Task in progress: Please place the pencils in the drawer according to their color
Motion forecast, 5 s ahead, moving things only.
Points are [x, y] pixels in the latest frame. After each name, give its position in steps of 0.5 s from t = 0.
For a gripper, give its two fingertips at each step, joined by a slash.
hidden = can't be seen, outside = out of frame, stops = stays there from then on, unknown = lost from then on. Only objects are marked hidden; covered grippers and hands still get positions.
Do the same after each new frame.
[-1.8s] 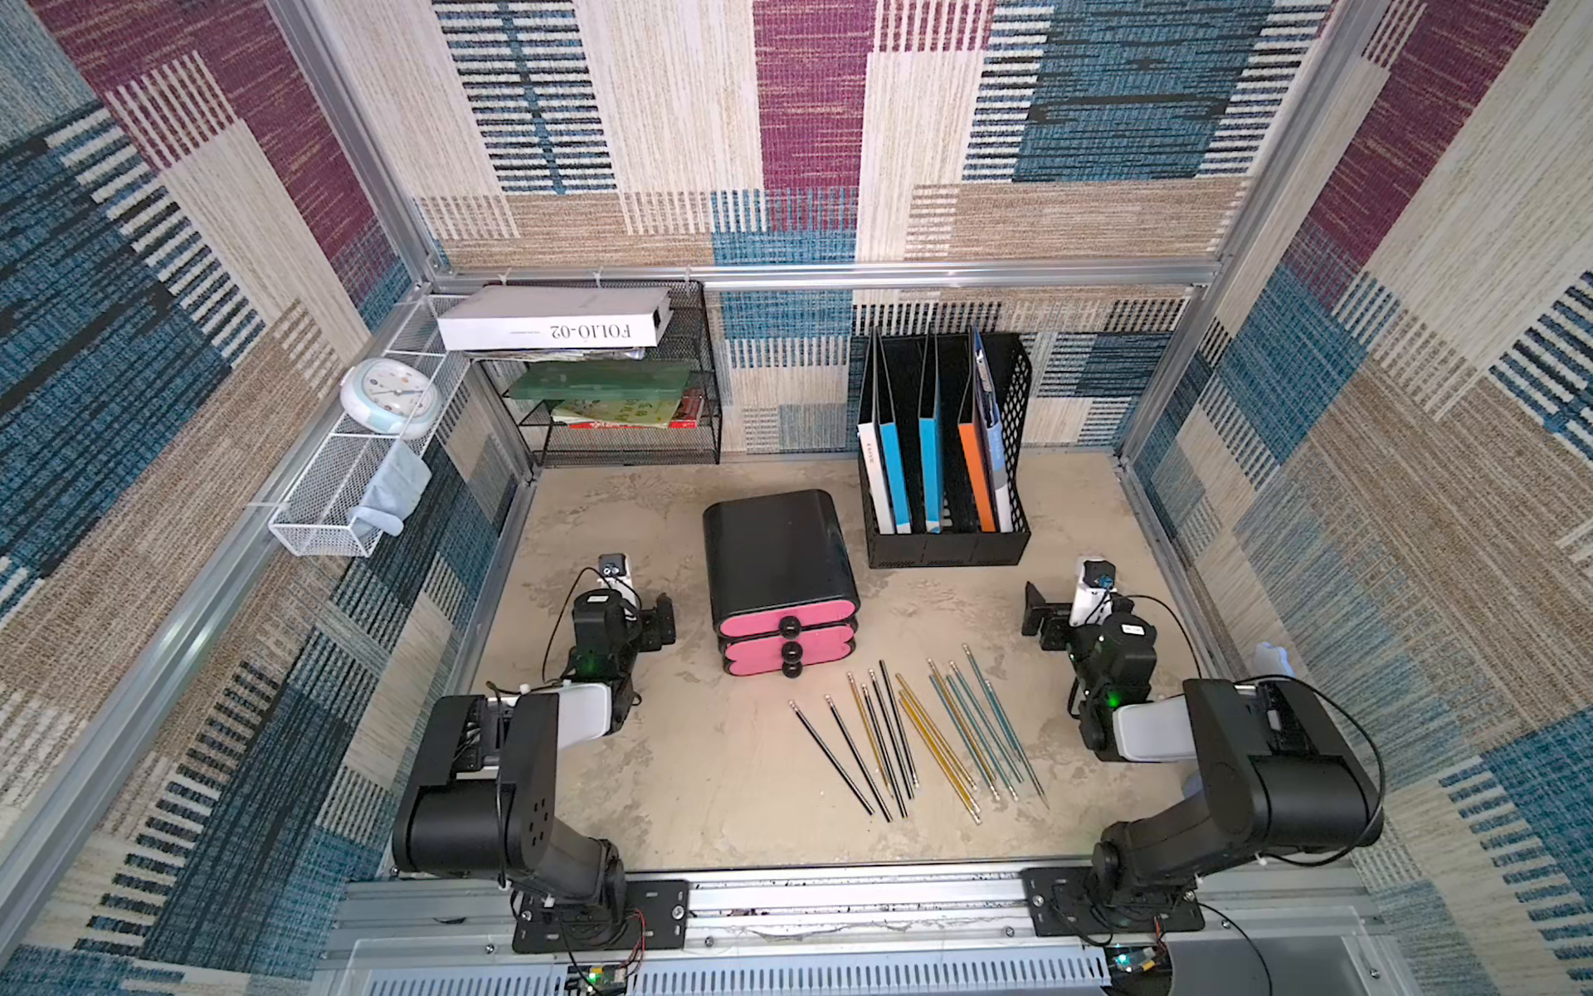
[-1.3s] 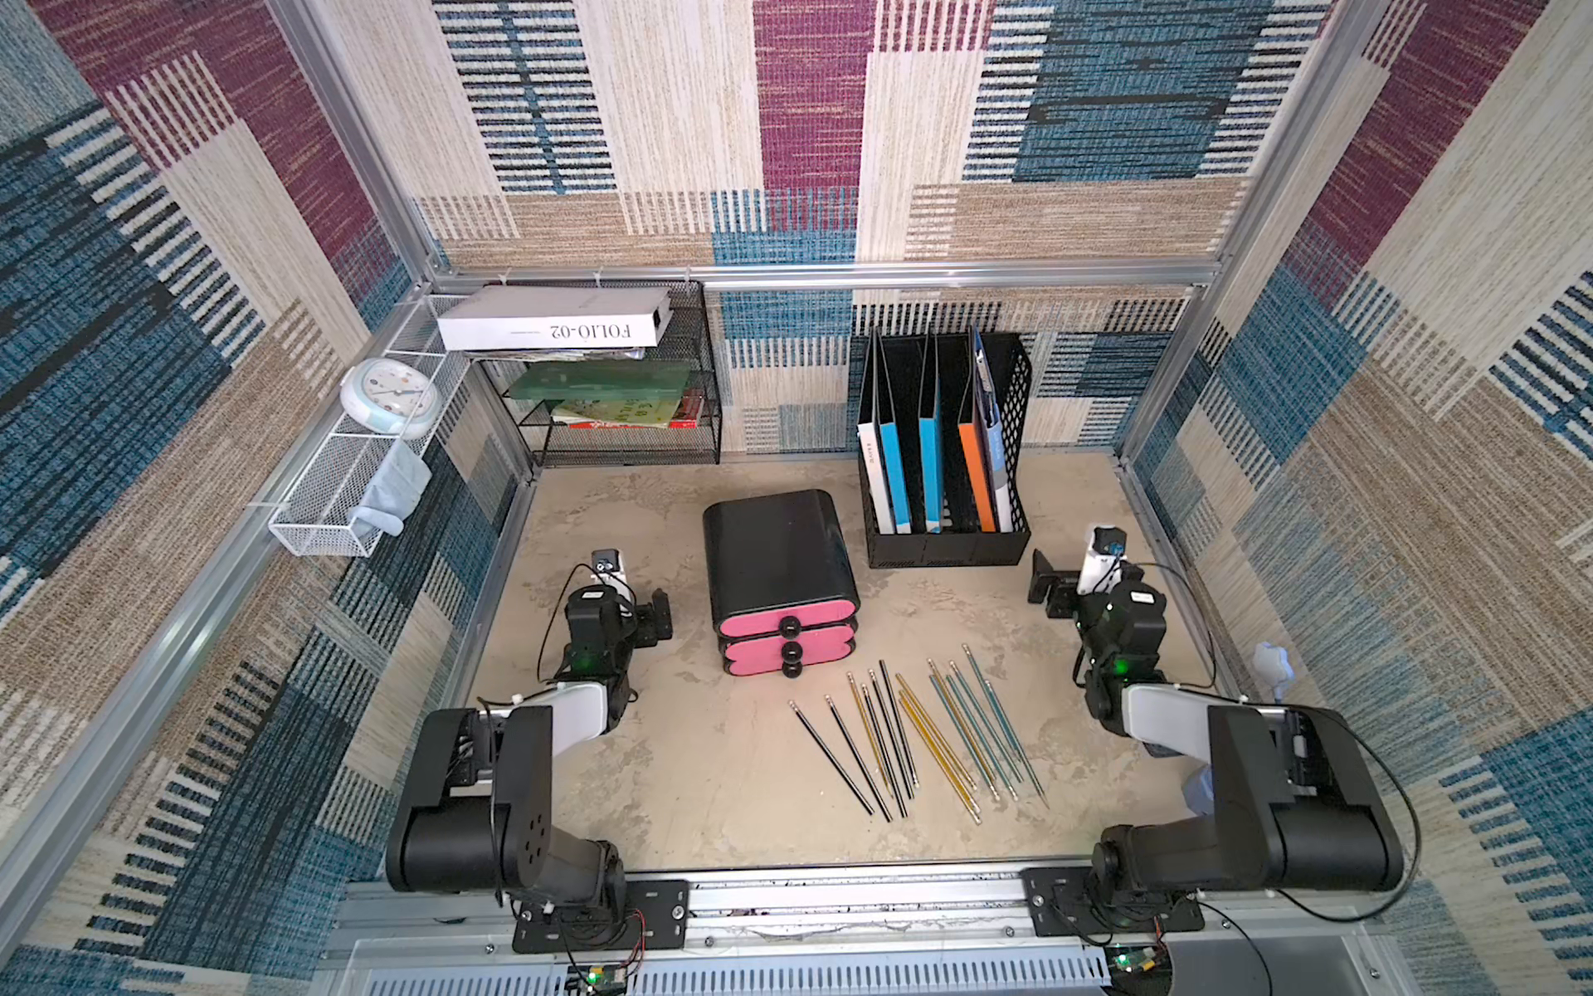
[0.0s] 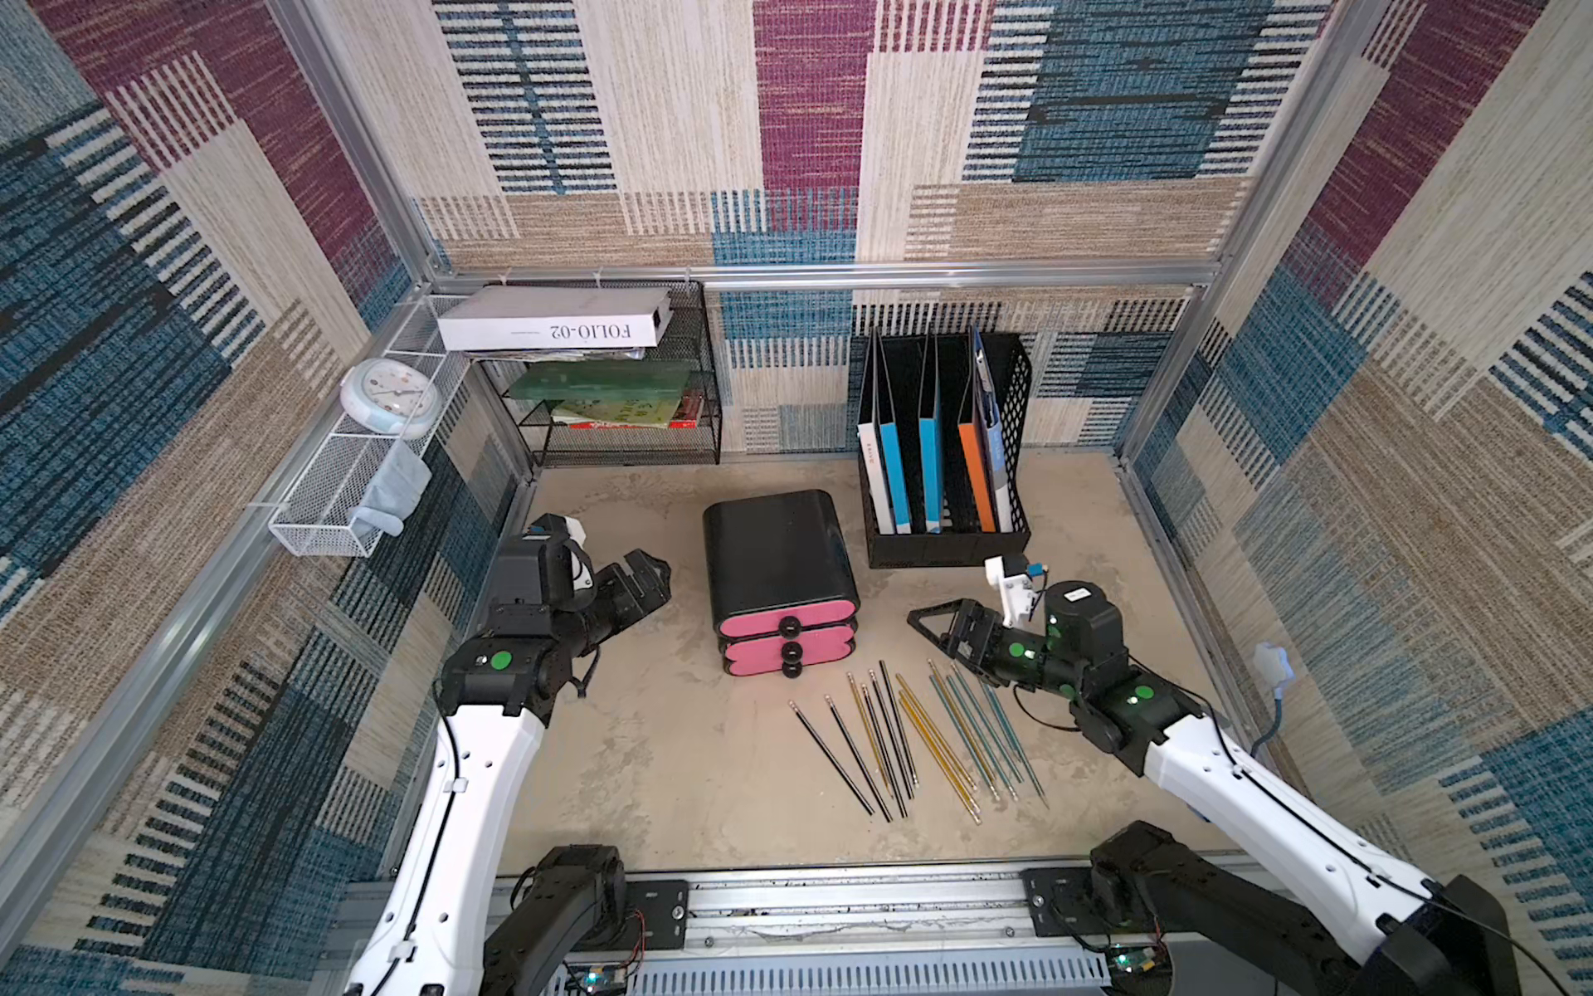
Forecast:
black drawer cabinet: [782, 580] [782, 580] [782, 580] [768, 564] [755, 547] stops
pink drawer with black knob: [782, 573] [782, 573] [782, 573] [769, 555] [757, 537] stops
robot's left gripper: [612, 603]/[667, 567] [629, 584]/[685, 547] [630, 577]/[688, 542] [630, 589]/[689, 556] [630, 590]/[689, 557] [638, 548]/[695, 516] [654, 539]/[708, 508] [661, 554]/[714, 522] [668, 553]/[718, 521] stops
robot's right gripper: [912, 614]/[942, 637] [837, 631]/[871, 654] [798, 606]/[835, 630] [767, 569]/[804, 594] [770, 540]/[807, 567] [794, 567]/[819, 597] [785, 565]/[802, 593] [777, 568]/[790, 591] [771, 569]/[783, 588] stops

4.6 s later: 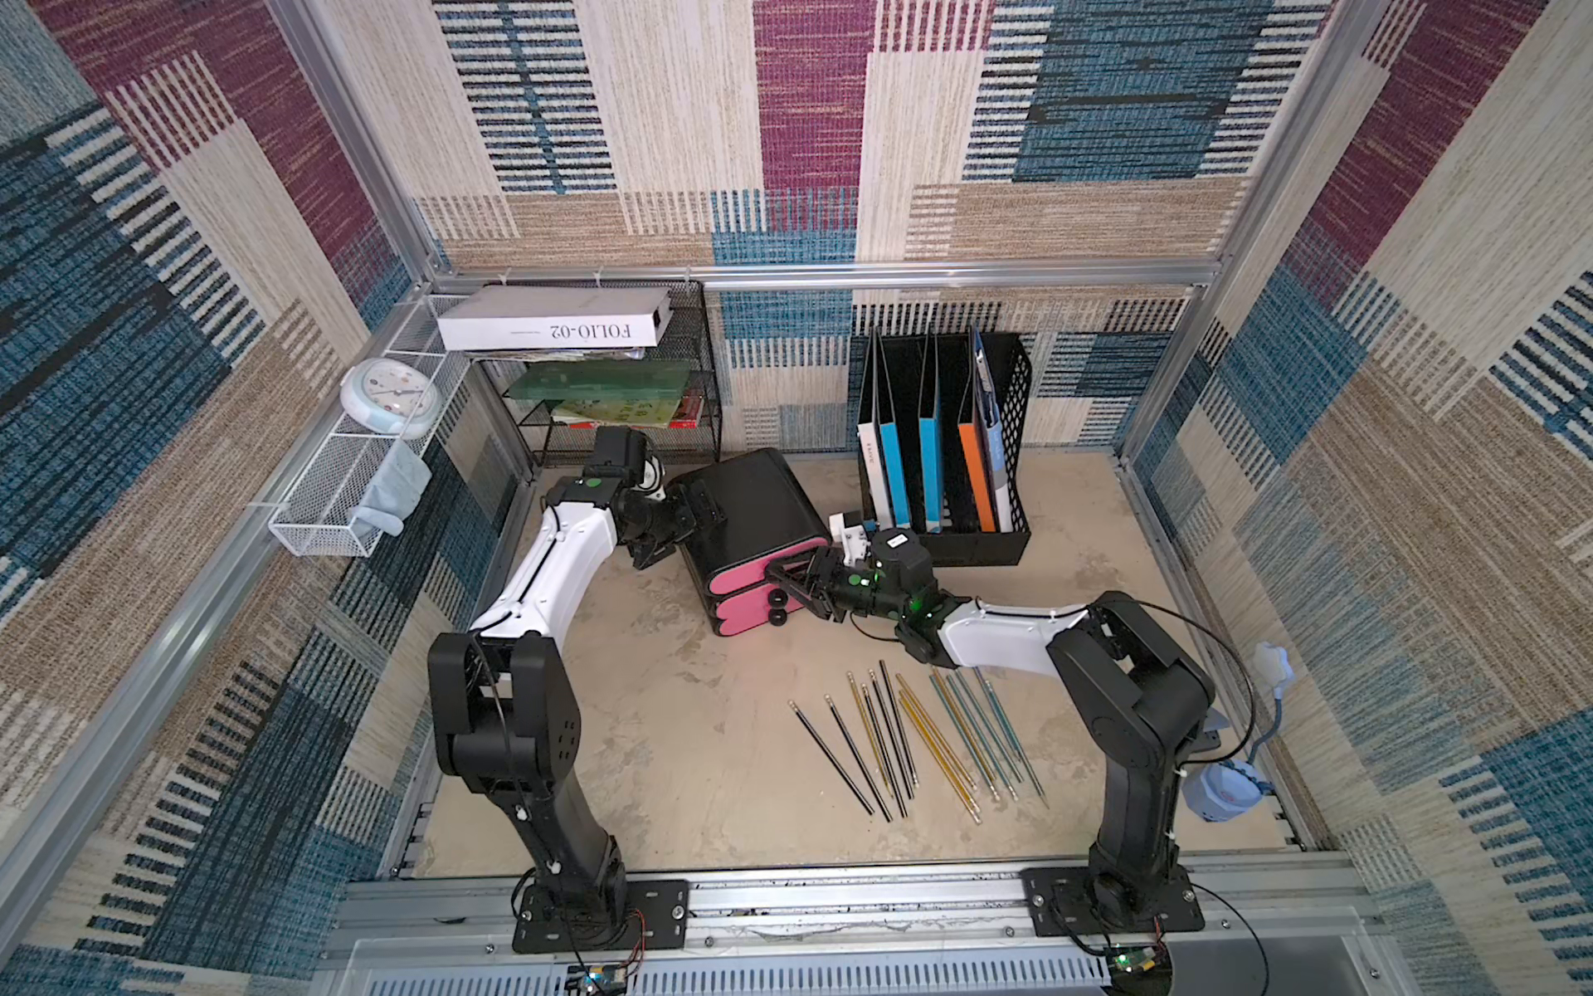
pink drawer with black knob: [752, 530] [752, 530] [754, 535] [762, 548] [762, 548] [762, 548] [762, 548] [764, 554] [773, 574] [780, 589] [784, 597]
robot's right gripper: [771, 563]/[780, 580] [771, 567]/[778, 579] [778, 576]/[784, 586] [795, 593]/[801, 603] [796, 582]/[811, 606] [793, 554]/[816, 584] [801, 552]/[831, 585] [803, 563]/[834, 596] [824, 589]/[855, 623] [827, 588]/[859, 622] [832, 583]/[866, 609]

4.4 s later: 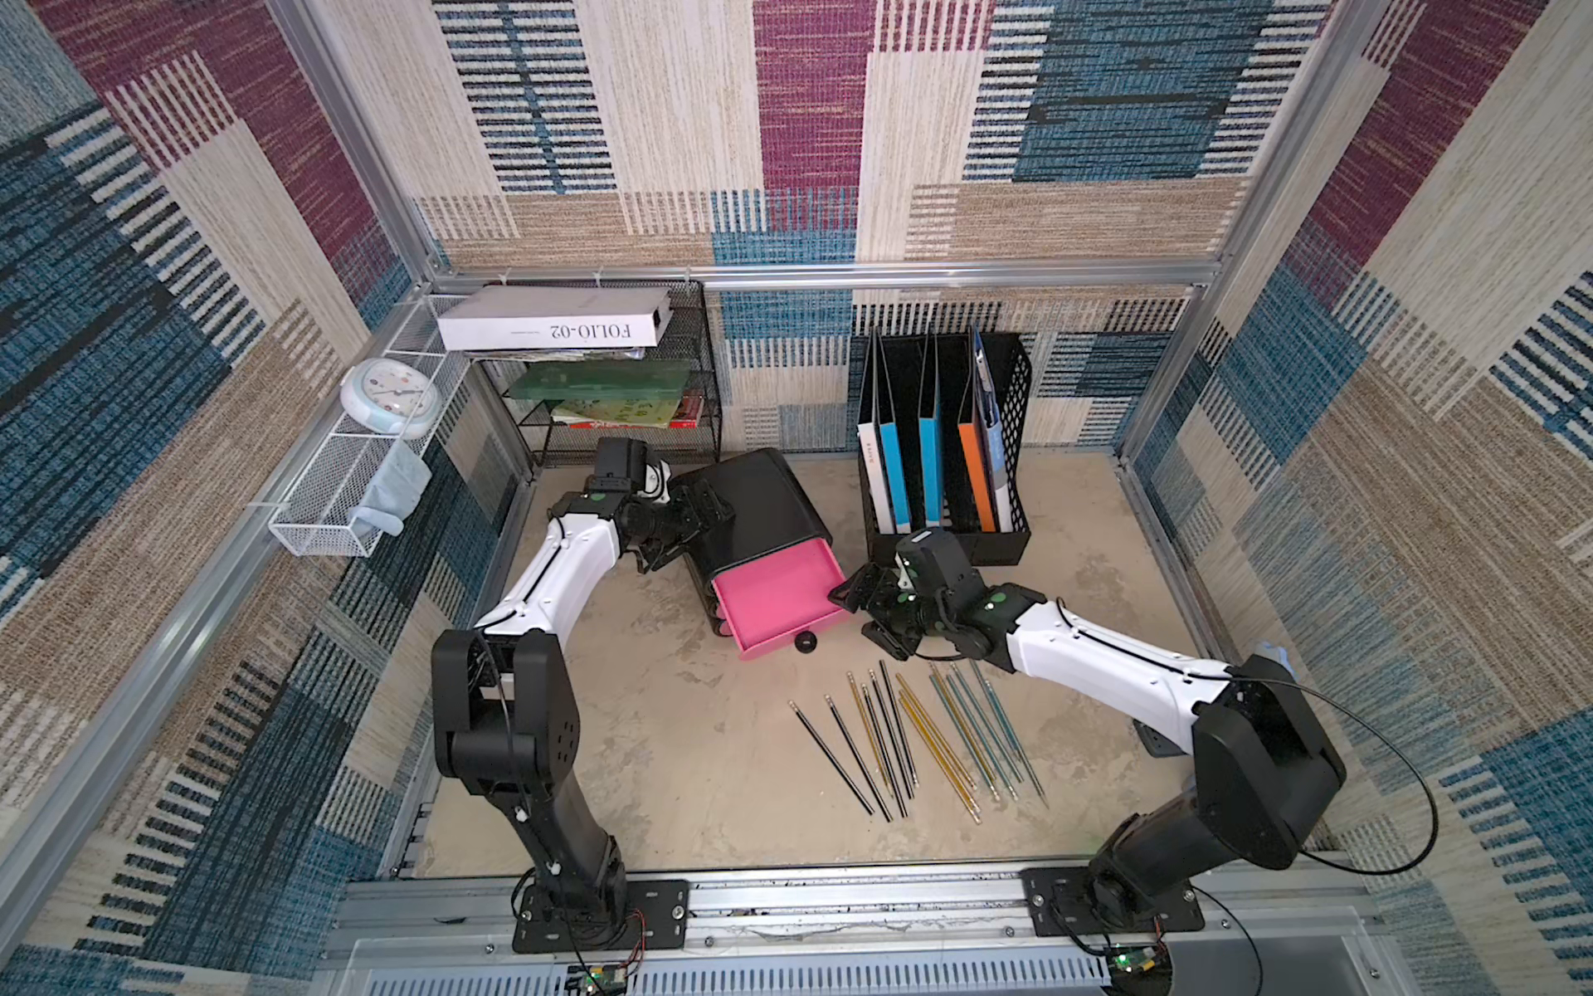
robot's left gripper: [689, 551]/[733, 518] [665, 550]/[715, 518] [651, 575]/[704, 541] [650, 636]/[703, 599] stops
robot's right gripper: [830, 595]/[862, 629] [827, 574]/[861, 601] [845, 649]/[882, 662] [844, 709]/[881, 711] [833, 732]/[868, 727] [828, 780]/[858, 762] [827, 783]/[852, 762] [831, 776]/[847, 761] [833, 773]/[836, 770] stops

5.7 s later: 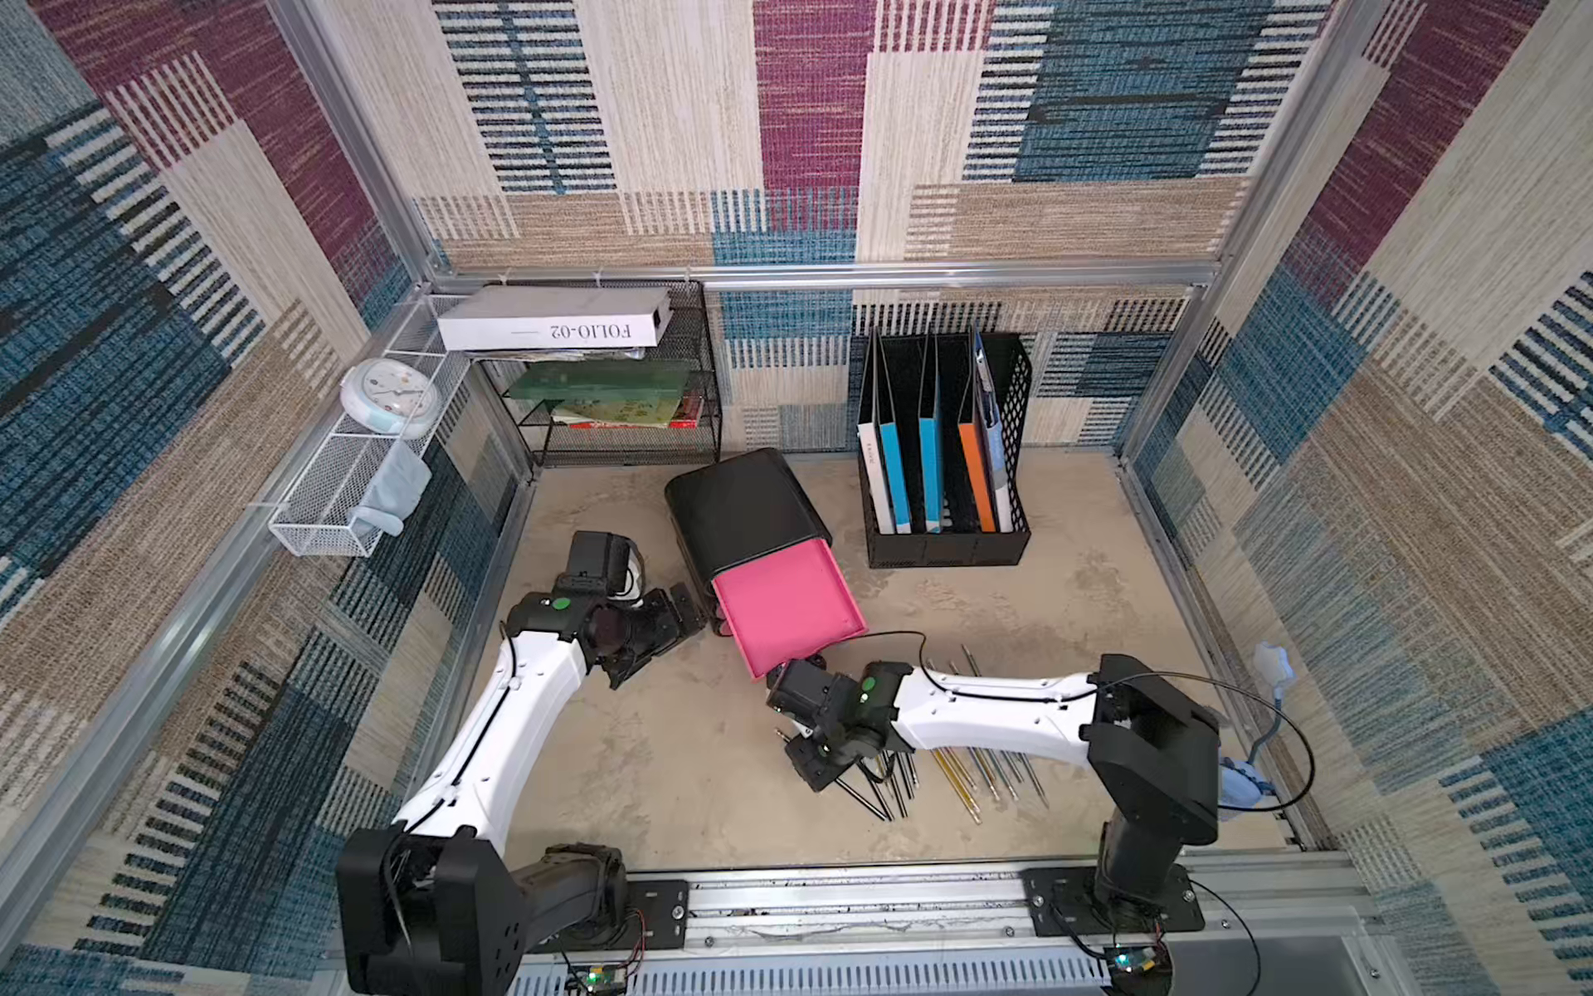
pink drawer with black knob: [789, 608] [774, 600] [769, 594] stops
robot's left gripper: [652, 655]/[705, 618] [652, 655]/[705, 619] [652, 655]/[705, 618] [652, 655]/[705, 618] [652, 655]/[705, 617] [652, 653]/[706, 616] [650, 665]/[703, 627] [683, 759]/[736, 720] [737, 782]/[801, 743] [763, 789]/[804, 740] [774, 777]/[805, 732]
robot's right gripper: [799, 772]/[821, 754] [782, 762]/[804, 744] [781, 748]/[801, 731] [780, 734]/[791, 725] [783, 736]/[785, 734] [792, 739]/[794, 738] [795, 741]/[819, 725] [812, 729]/[852, 714] [850, 700]/[891, 694] [887, 701]/[927, 701] [894, 704]/[934, 705]

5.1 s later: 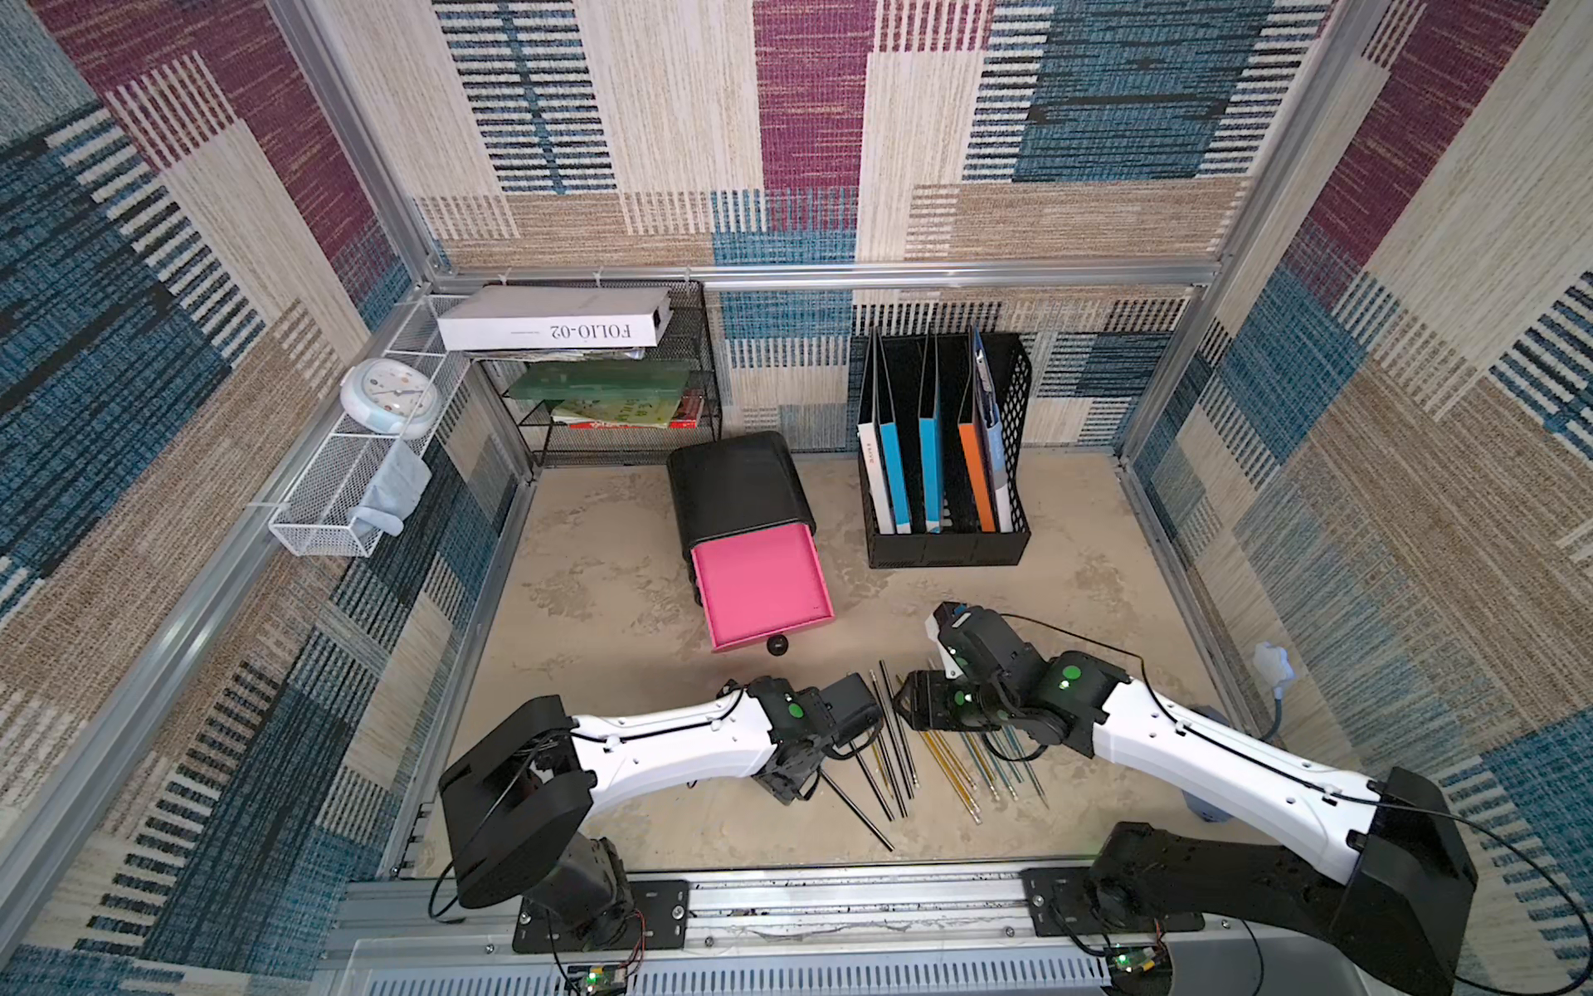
black pencil: [846, 799] [846, 799] [846, 799] [846, 799] [841, 802] [841, 803] [844, 793] [815, 733] [768, 608] [759, 583] [759, 583]
robot's left gripper: [782, 773]/[813, 731] [776, 766]/[802, 735] [785, 762]/[807, 737] [785, 763]/[802, 743] [785, 763]/[798, 749] [788, 762]/[789, 761] [803, 735]/[806, 733] [791, 661]/[795, 660] [781, 523]/[785, 524] [785, 502]/[788, 504] [790, 506]/[794, 508]
robot's right gripper: [895, 704]/[935, 705] [893, 700]/[933, 702] [895, 698]/[934, 699] [898, 698]/[937, 699] [901, 695]/[939, 697] [896, 665]/[933, 671] [895, 623]/[932, 634] [888, 638]/[924, 650] stops

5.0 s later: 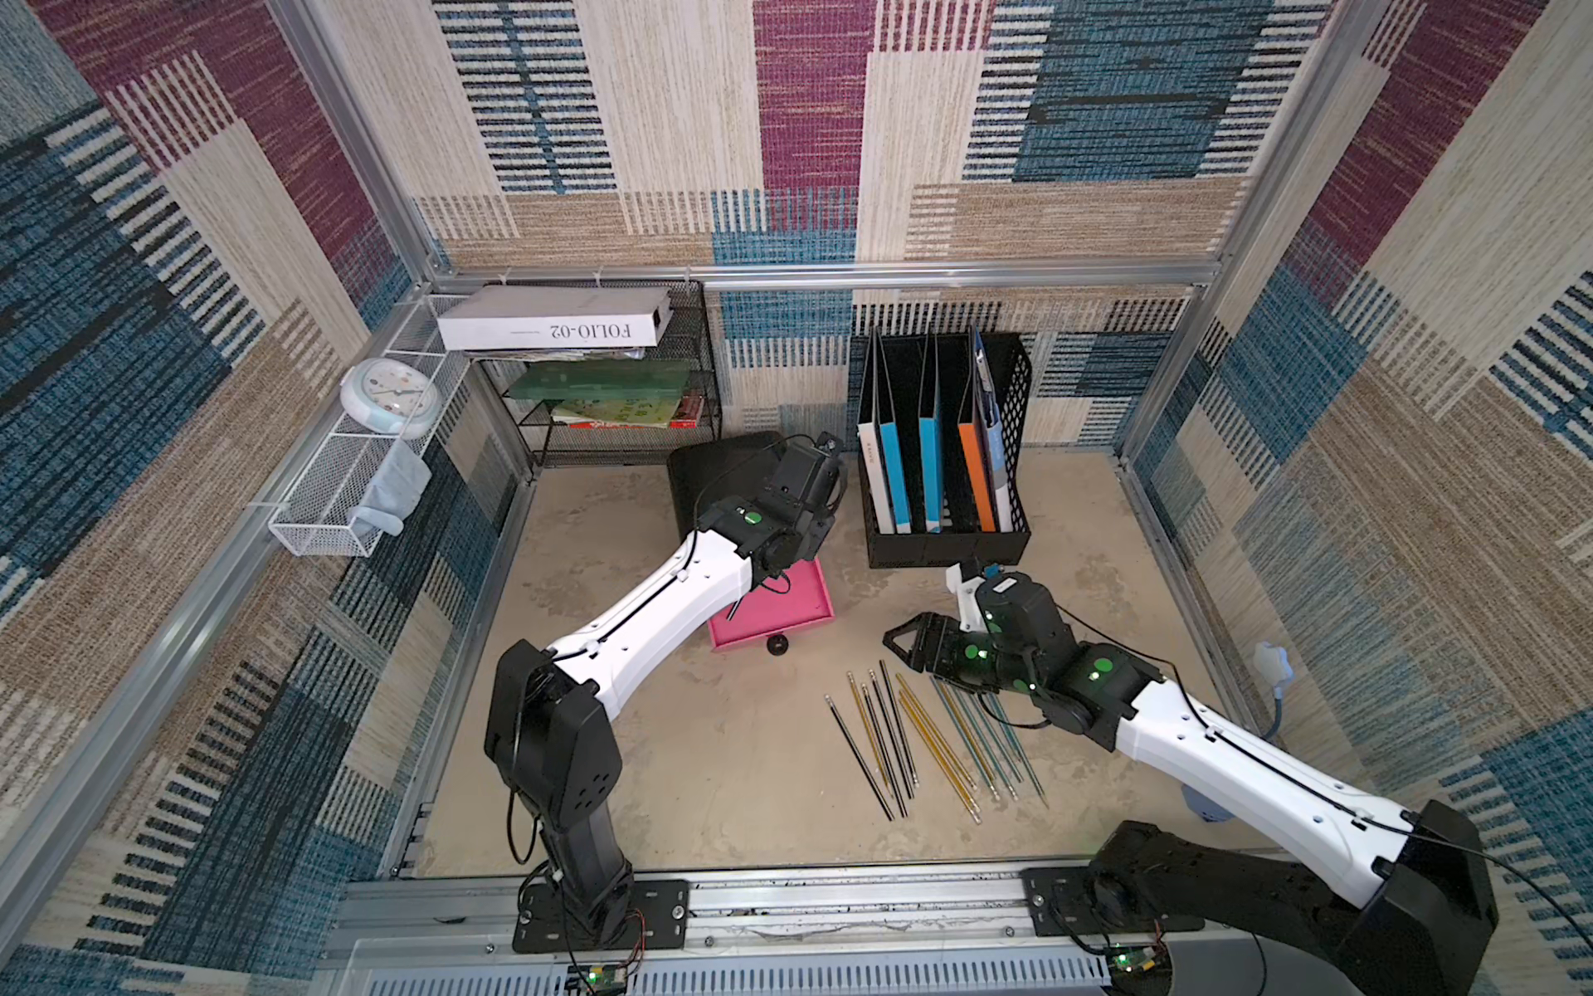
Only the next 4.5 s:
robot's left gripper: [790, 506]/[794, 508] [776, 522]/[791, 530] [768, 505]/[810, 522] [747, 585]/[799, 571] [763, 648]/[799, 598] [773, 614]/[801, 558] [785, 609]/[812, 553] [778, 613]/[807, 566] [778, 707]/[824, 681] [799, 723]/[844, 700]
robot's right gripper: [885, 638]/[917, 653] [886, 637]/[918, 652] [883, 628]/[917, 644] [875, 640]/[912, 655] [890, 688]/[930, 703] [882, 679]/[924, 695] [883, 673]/[926, 689] [892, 671]/[934, 686] [900, 679]/[941, 688] [902, 692]/[943, 701]

